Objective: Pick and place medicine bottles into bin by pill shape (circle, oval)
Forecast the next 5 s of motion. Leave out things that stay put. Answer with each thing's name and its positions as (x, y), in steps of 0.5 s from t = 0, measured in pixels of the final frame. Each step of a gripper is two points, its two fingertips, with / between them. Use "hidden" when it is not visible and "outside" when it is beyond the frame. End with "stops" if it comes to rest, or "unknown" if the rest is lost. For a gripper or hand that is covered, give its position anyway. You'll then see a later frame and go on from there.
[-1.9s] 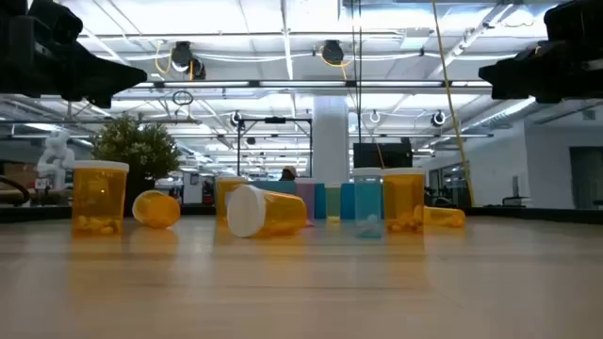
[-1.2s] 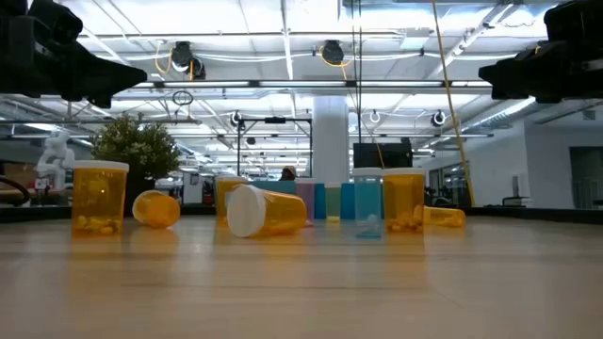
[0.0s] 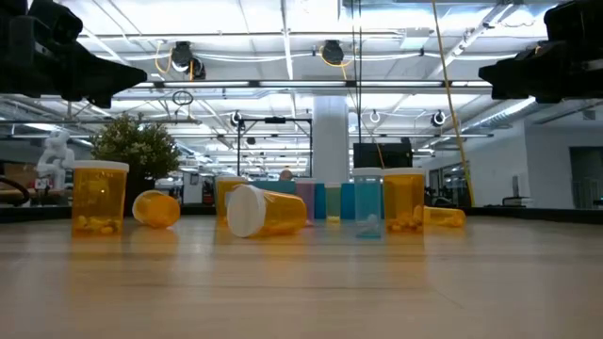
robot's left gripper: (146, 78)/(144, 76) (146, 78)/(144, 76) (146, 77)/(144, 76) (146, 77)/(144, 76) (146, 78)/(144, 76) (146, 78)/(144, 76) (146, 77)/(144, 76) (146, 77)/(144, 76) (146, 77)/(144, 75) (141, 19)/(139, 16) outside
robot's right gripper: (483, 79)/(483, 79) (483, 79)/(483, 79) (483, 79)/(483, 79) (483, 79)/(483, 79) (483, 78)/(483, 78) (468, 64)/(468, 64) outside outside outside outside (422, 34)/(422, 34)

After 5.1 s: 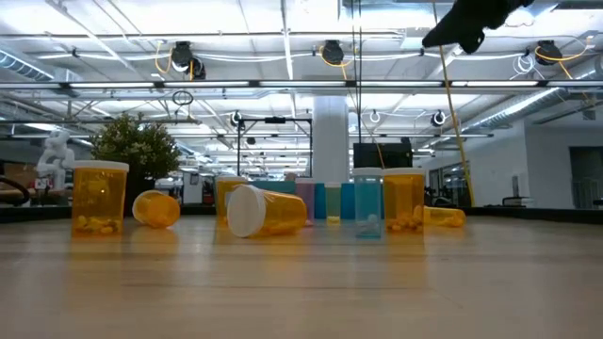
small orange pill bottle: (440, 217) (440, 217) (440, 217) (440, 217) (440, 217) (440, 217) (440, 217) (442, 217) (445, 213) (442, 206) (420, 157)
robot's left gripper: outside (197, 1)/outside (212, 23)/(211, 21) (212, 24)/(211, 22) (212, 24)/(211, 22) stops
robot's right gripper: (423, 44)/(423, 44) (431, 78)/(431, 78) (430, 122)/(432, 126) (444, 150)/(445, 153) (441, 181)/(442, 176) (429, 199)/(432, 193) (429, 211)/(435, 203) (431, 212)/(437, 208) (437, 224)/(442, 222) (434, 216)/(438, 214) (413, 164)/(417, 165)

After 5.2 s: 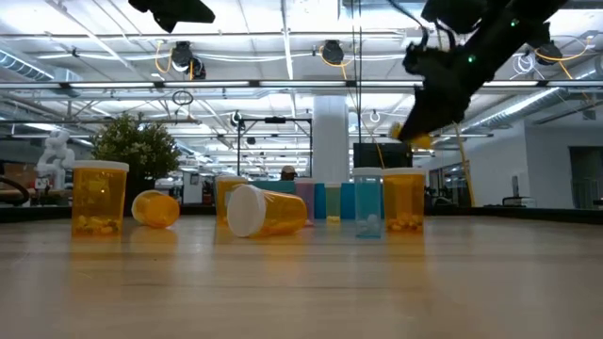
small orange pill bottle: (411, 137) (388, 88) (376, 65) (375, 55) (369, 41) (361, 31) (354, 21) (345, 18) (337, 22) (336, 26) (336, 37)
robot's left gripper: (215, 19)/(214, 17) (215, 19)/(214, 17) (215, 19)/(214, 16) (222, 12)/(221, 10) (258, 28)/(258, 26) (303, 39)/(306, 29) (332, 47)/(341, 31) (341, 35)/(349, 15) (342, 36)/(346, 26) (343, 41)/(346, 33) (341, 52)/(345, 45)
robot's right gripper: (400, 138)/(403, 140) (371, 73)/(372, 79) (367, 58)/(367, 65) (367, 47)/(367, 53) (361, 35)/(360, 42) (354, 20)/(353, 29) (353, 5)/(350, 15) (336, 10)/(334, 19) (331, 12)/(329, 21) (330, 15)/(328, 25) (341, 27)/(339, 50)

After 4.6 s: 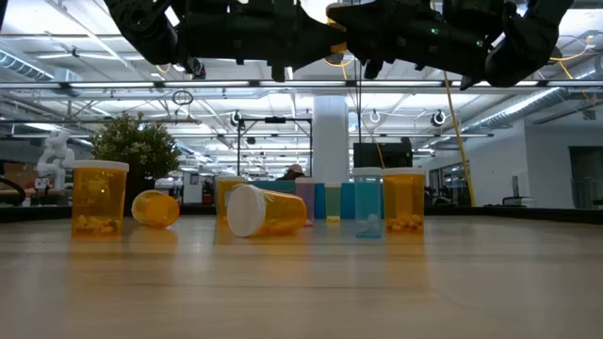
small orange pill bottle: (336, 28) (335, 40) (335, 48) (334, 55) (334, 61) (334, 63) (335, 71) (340, 99) (346, 127) (353, 159) hidden
robot's left gripper: (343, 44)/(347, 36) (340, 57)/(344, 50) (338, 69)/(342, 63) (338, 74)/(341, 69) (337, 75)/(341, 70) (337, 76)/(341, 70) (318, 90)/(326, 79) (289, 101)/(295, 94) stops
robot's right gripper: (329, 16)/(327, 29) (353, 33)/(352, 53) (350, 21)/(350, 39) (327, 36)/(328, 52) (328, 40)/(328, 49) (328, 41)/(328, 49) (329, 50)/(330, 57) (339, 73)/(341, 78) (346, 107)/(350, 111) (346, 153)/(350, 155) (360, 176)/(364, 177)

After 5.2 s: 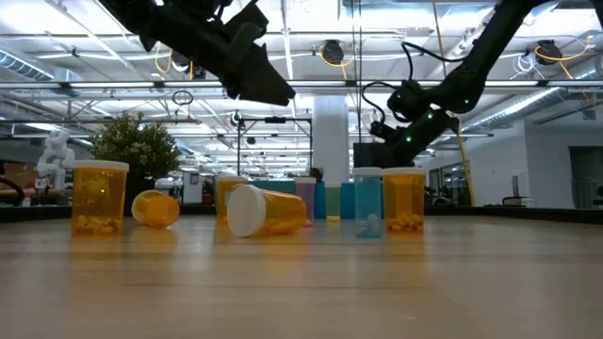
robot's left gripper: (289, 102)/(295, 95) (290, 101)/(296, 94) (290, 101)/(296, 94) (290, 101)/(296, 94) (290, 101)/(296, 94) (290, 102)/(296, 94) (281, 115)/(286, 109) (282, 112)/(284, 105) (294, 118)/(299, 108) (302, 153)/(308, 150) (306, 177)/(313, 178)
robot's right gripper: (365, 183)/(370, 183) (371, 187)/(376, 187) (372, 188)/(376, 188) (372, 189)/(377, 189) (368, 180)/(377, 181) (372, 131)/(378, 136) (373, 103)/(376, 111) (379, 124)/(381, 130) (384, 131)/(385, 135) stops

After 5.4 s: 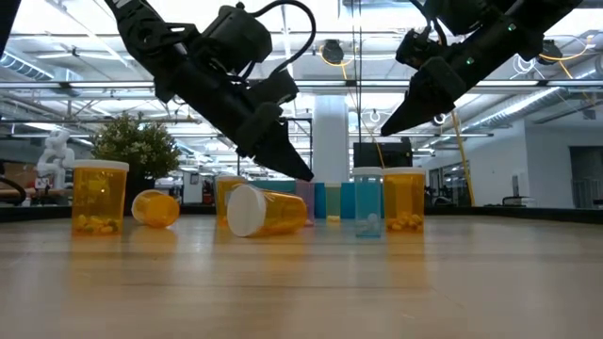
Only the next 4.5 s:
pink pill bottle: (304, 202) (304, 202) (304, 202) (307, 149) (304, 115) (306, 106) (307, 105) (307, 104) (314, 87) (325, 63)
robot's left gripper: (308, 178)/(311, 178) (312, 179)/(316, 179) (312, 182)/(314, 182) (313, 130)/(315, 127) (306, 94)/(308, 90) (309, 88)/(310, 83) (311, 85)/(312, 80) (312, 79)/(316, 70) (288, 68)/(293, 59) (310, 89)/(317, 77)
robot's right gripper: (384, 131)/(384, 134) (384, 131)/(384, 134) (384, 131)/(384, 134) (364, 102)/(367, 110) (331, 88)/(334, 98) (303, 109)/(308, 116) (303, 110)/(306, 115) (303, 109)/(306, 113) (309, 97)/(311, 101) (320, 61)/(322, 68)

